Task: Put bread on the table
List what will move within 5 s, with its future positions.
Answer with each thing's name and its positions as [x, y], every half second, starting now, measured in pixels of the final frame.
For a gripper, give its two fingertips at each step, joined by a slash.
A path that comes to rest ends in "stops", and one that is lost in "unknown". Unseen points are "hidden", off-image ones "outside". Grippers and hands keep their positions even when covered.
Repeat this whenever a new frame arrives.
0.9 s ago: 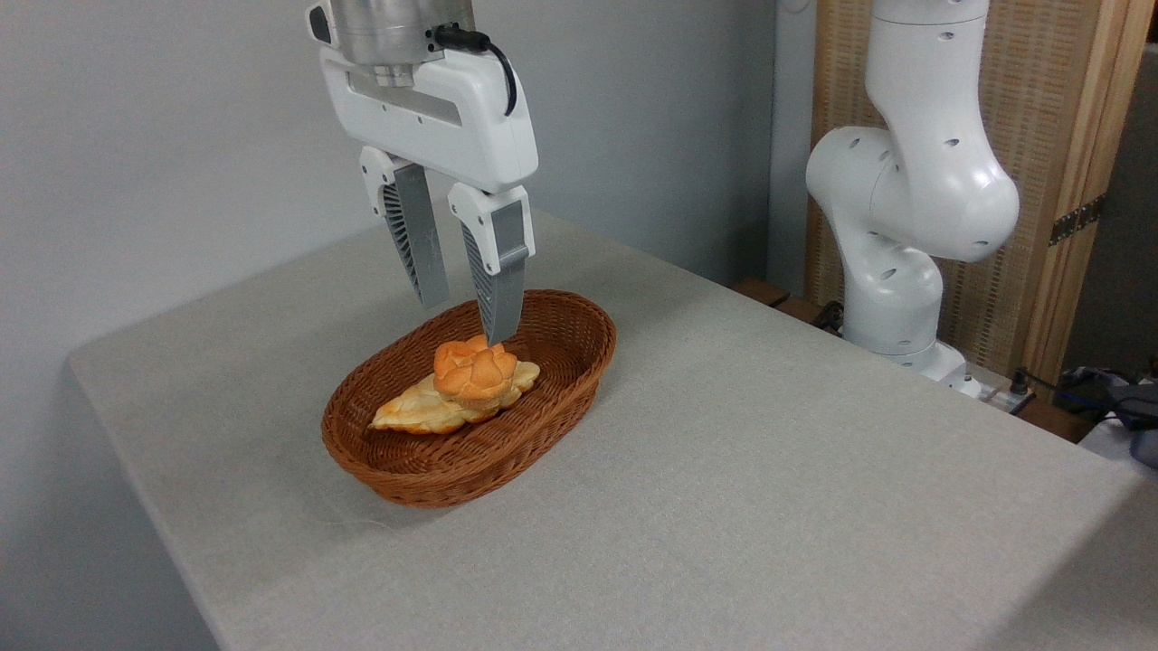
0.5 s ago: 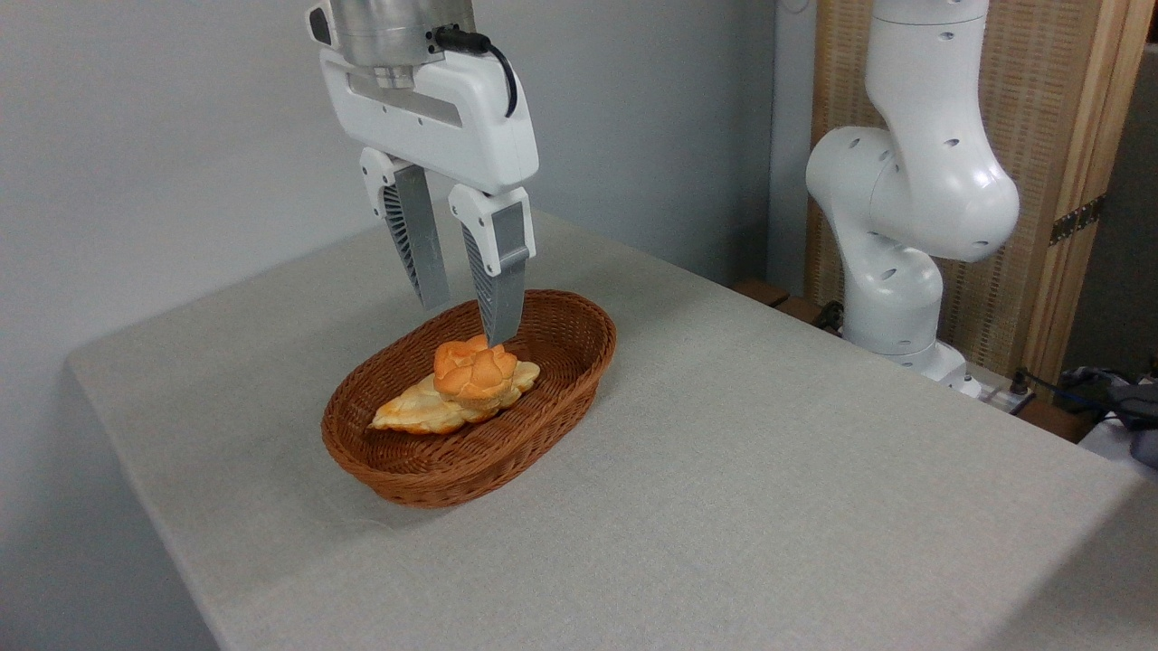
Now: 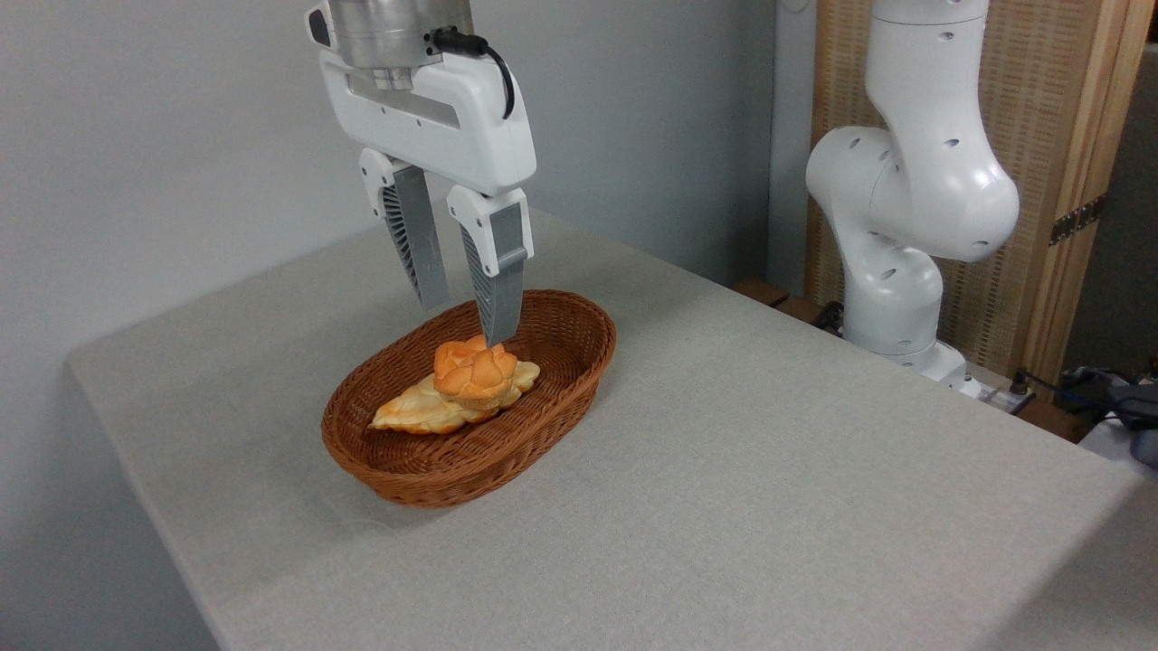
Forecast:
round orange bread roll: [474, 371] [474, 371] [474, 371] [474, 371] [474, 371] [474, 371] [477, 374] [478, 374] [475, 373] [474, 371] [480, 400]
robot gripper: [432, 306]/[498, 344] [432, 306]/[498, 344] [447, 306]/[507, 344] [445, 322]/[494, 360] [451, 354]/[483, 389] [444, 345]/[480, 384] [452, 349]/[488, 391] [456, 352]/[492, 394] [460, 357]/[485, 386] [460, 357]/[482, 382] [465, 383]/[489, 411]

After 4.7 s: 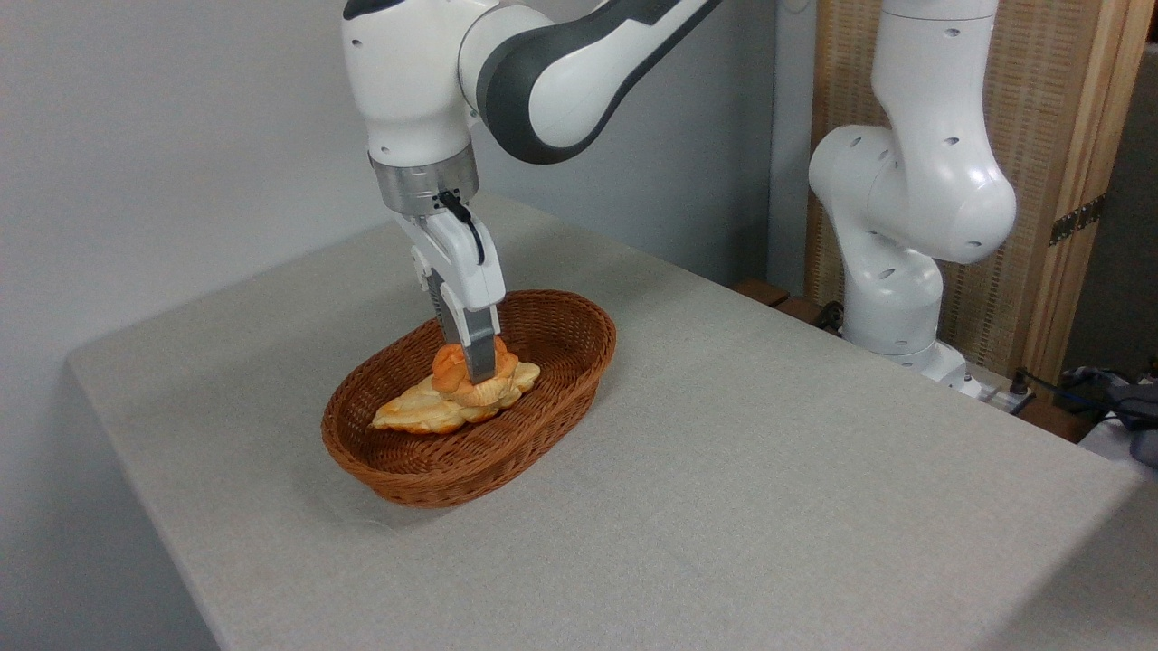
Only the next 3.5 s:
round orange bread roll: [474, 371] [484, 420] [495, 469] [501, 520] [492, 579] [490, 591] stops
robot gripper: [460, 356]/[481, 382] [469, 401]/[494, 430] [479, 447]/[506, 478] [484, 484]/[516, 522] [468, 492]/[516, 544] [449, 427]/[504, 477] [428, 344]/[490, 389] [416, 295]/[481, 336]

